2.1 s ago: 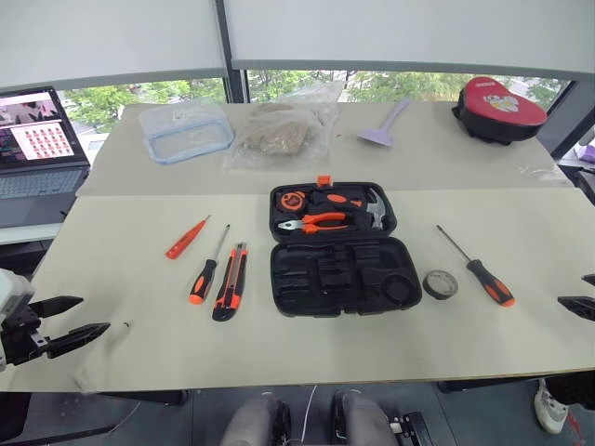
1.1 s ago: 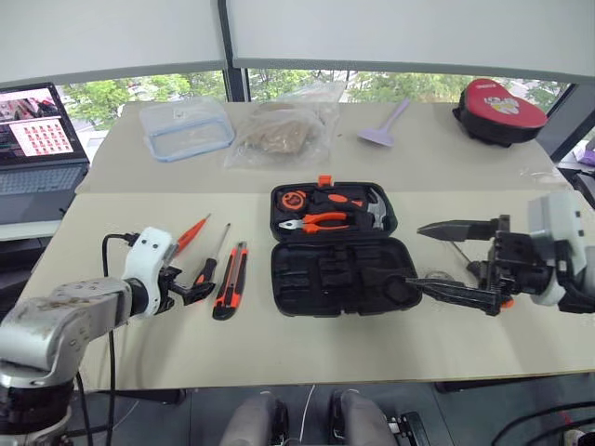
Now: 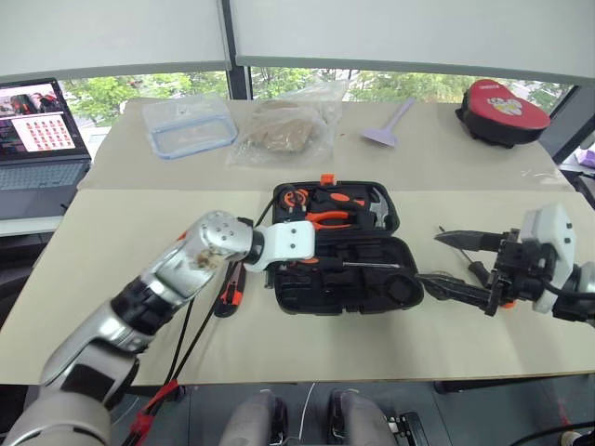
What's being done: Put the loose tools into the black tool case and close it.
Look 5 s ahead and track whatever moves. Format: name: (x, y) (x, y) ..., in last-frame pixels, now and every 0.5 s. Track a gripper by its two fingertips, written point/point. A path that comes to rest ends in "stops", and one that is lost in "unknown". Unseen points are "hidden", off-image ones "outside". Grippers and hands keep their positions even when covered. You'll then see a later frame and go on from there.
black and orange screwdriver: (335, 264) (329, 249) (329, 248) (330, 248) (331, 247) (325, 248) (321, 249) stops
black and orange screwdriver: (482, 273) (487, 276) (488, 276) (488, 276) (487, 276) (479, 271) (469, 262) (428, 231) (364, 249) (358, 254) (356, 256)
left gripper: (311, 259)/(310, 269) (318, 245)/(314, 255) (335, 246)/(323, 255) (332, 246)/(326, 252) (320, 242)/(318, 254) (291, 225)/(295, 264) (291, 236)/(291, 282) (281, 246)/(276, 294) (278, 251)/(271, 298) (278, 243)/(275, 290) (277, 239)/(274, 285)
right gripper: (433, 237)/(415, 276) (437, 242)/(413, 279) (439, 238)/(415, 274) (455, 239)/(428, 273) (489, 244)/(457, 271) (535, 267)/(497, 279) (500, 271)/(475, 282) (451, 239)/(446, 253) (388, 239)/(388, 258) (376, 239)/(377, 256) (358, 233)/(359, 247)

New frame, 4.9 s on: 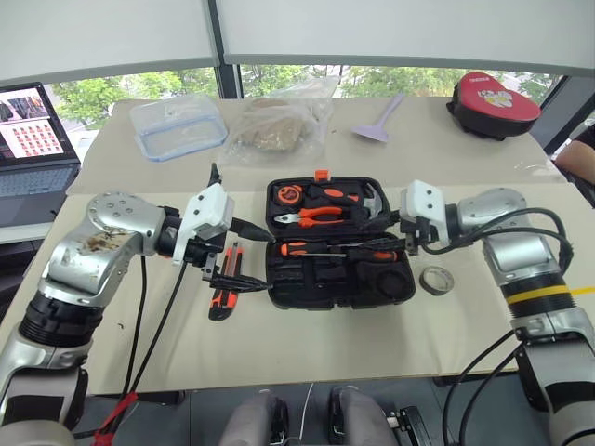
black and orange screwdriver: (319, 248) (319, 248) (320, 248) (325, 247) (325, 247) (328, 246) stops
orange voltage tester pen: (179, 239) (179, 239) (181, 238) (187, 235) (186, 232) (194, 220) (293, 235) (315, 261) (319, 264) (316, 263) (314, 264)
orange and black utility knife: (226, 282) (226, 282) (227, 282) (231, 279) (231, 279) (233, 277) stops
black tool case: (336, 243) (335, 243) (336, 244) (341, 244) (340, 244) (343, 243) stops
left gripper: (276, 241)/(273, 286) (277, 235)/(275, 280) (252, 232)/(256, 269) (199, 227)/(213, 250) (177, 225)/(196, 238) (195, 213)/(205, 222) (294, 229)/(292, 241) (315, 253)/(312, 265) (323, 257)/(322, 270) (321, 255)/(320, 268) (304, 252)/(303, 262)
right gripper: (360, 227)/(361, 245) (351, 248)/(353, 254) (350, 245)/(348, 258) (365, 228)/(354, 258) (377, 223)/(361, 263) (397, 239)/(377, 275) (413, 261)/(391, 296) (413, 259)/(390, 290) (412, 257)/(389, 287) (412, 255)/(387, 285) (410, 254)/(385, 284)

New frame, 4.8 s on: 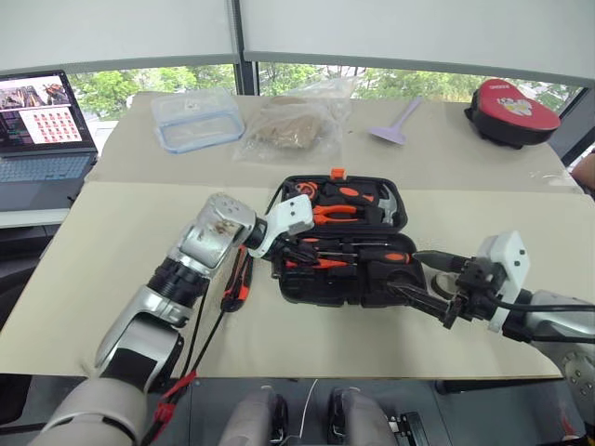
orange and black utility knife: (239, 274) (234, 277) (230, 279) (235, 277) (235, 277) (237, 268) (243, 251) (250, 235) (290, 242) (311, 267) (328, 286)
left gripper: (319, 255)/(316, 263) (282, 248)/(282, 260) (244, 241)/(248, 258) (218, 260)/(239, 275) (228, 276)/(261, 280) (232, 272)/(263, 276) (237, 251)/(258, 262) (243, 229)/(253, 247) (286, 235)/(287, 255) (307, 257)/(306, 276) (324, 275)/(321, 294)
right gripper: (412, 255)/(386, 283) (406, 252)/(383, 285) (401, 250)/(380, 287) (382, 250)/(367, 293) (376, 248)/(359, 292) (380, 251)/(360, 294) (384, 258)/(364, 300) (388, 264)/(367, 306) (395, 267)/(377, 306) (401, 266)/(380, 303) (405, 266)/(382, 300)

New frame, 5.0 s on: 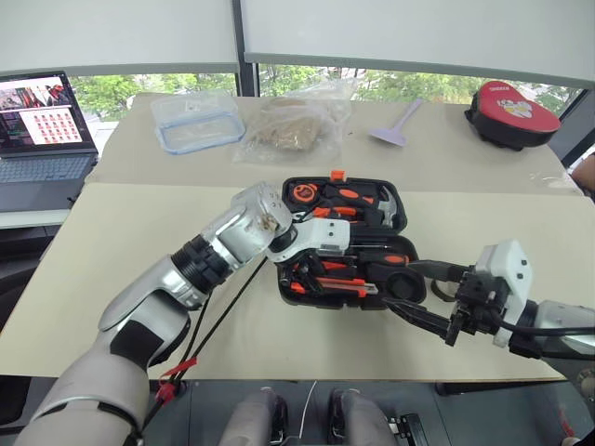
left gripper: (324, 275)/(321, 294) (328, 267)/(327, 285) (328, 271)/(326, 282) (328, 276)/(325, 282) (309, 281)/(306, 287) (297, 284)/(294, 291) (300, 284)/(297, 291) (303, 284)/(300, 291) (312, 283)/(308, 289) (324, 280)/(321, 286) (324, 281)/(320, 287)

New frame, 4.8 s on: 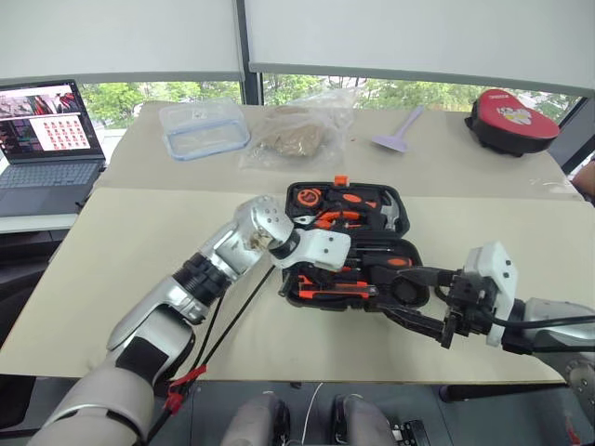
roll of black tape: (451, 289) (451, 289) (452, 289) (453, 289) (454, 290) (456, 291) (452, 289) (448, 287) (442, 289) (406, 282) (403, 286)
left gripper: (331, 282)/(327, 288) (313, 280)/(309, 286) (295, 278)/(292, 284) (290, 277)/(288, 284) (298, 278)/(296, 285) (306, 279)/(304, 286) (302, 254)/(299, 272) (308, 257)/(300, 305) (311, 257)/(303, 304) (314, 261)/(305, 308) (304, 253)/(301, 295)
right gripper: (397, 272)/(379, 307) (396, 271)/(378, 305) (395, 270)/(376, 304) (399, 271)/(379, 304) (407, 273)/(388, 307) (416, 276)/(396, 310) (472, 282)/(449, 313) (456, 281)/(439, 307) (433, 286)/(426, 297) (400, 281)/(393, 295) (404, 278)/(397, 303)

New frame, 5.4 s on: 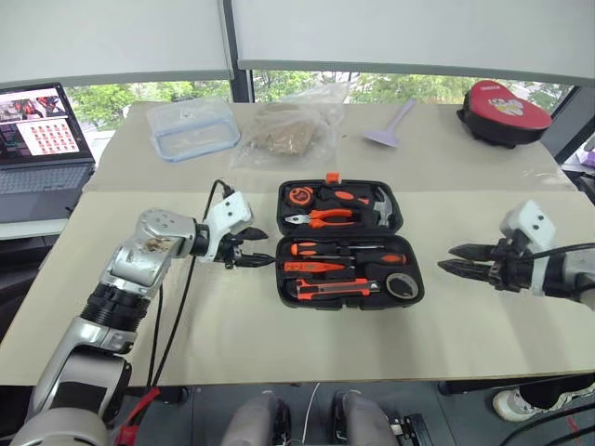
black and orange screwdriver: (330, 248) (330, 248) (319, 283) (320, 285) (316, 289) (317, 289) (315, 289) (324, 242) (320, 258) (315, 271) (294, 271)
black and orange screwdriver: (363, 258) (364, 258) (356, 296) (355, 300) (353, 306) (353, 306) (351, 304) (360, 254) (355, 272) (350, 287) (331, 295)
orange voltage tester pen: (315, 267) (315, 267) (299, 302) (300, 306) (297, 312) (297, 311) (296, 310) (309, 263) (303, 278) (296, 290) (275, 294)
orange and black utility knife: (332, 289) (333, 289) (317, 328) (316, 334) (313, 341) (314, 340) (312, 338) (324, 286) (317, 302) (309, 317) (284, 321)
roll of black tape: (403, 286) (403, 286) (400, 331) (396, 337) (393, 345) (393, 345) (391, 341) (396, 284) (391, 304) (384, 322) (359, 335)
black tool case: (346, 246) (347, 246) (337, 282) (337, 285) (335, 289) (335, 289) (333, 286) (342, 224) (339, 242) (335, 257) (311, 295)
left gripper: (269, 236)/(276, 259) (277, 261)/(276, 269) (258, 296)/(255, 306) (250, 259)/(251, 265) (282, 227)/(281, 233) (277, 230)/(276, 236) (270, 228)/(269, 235) (274, 177)/(272, 184) (270, 195)/(270, 202) (263, 208)/(265, 216) (222, 257)/(234, 277)
right gripper: (448, 251)/(437, 264) (416, 257)/(418, 265) (417, 306)/(419, 316) (427, 264)/(422, 271) (405, 223)/(396, 227) (390, 237)/(391, 244) (393, 232)/(395, 240) (405, 177)/(407, 186) (410, 202)/(410, 208) (415, 219)/(412, 225) (402, 291)/(390, 303)

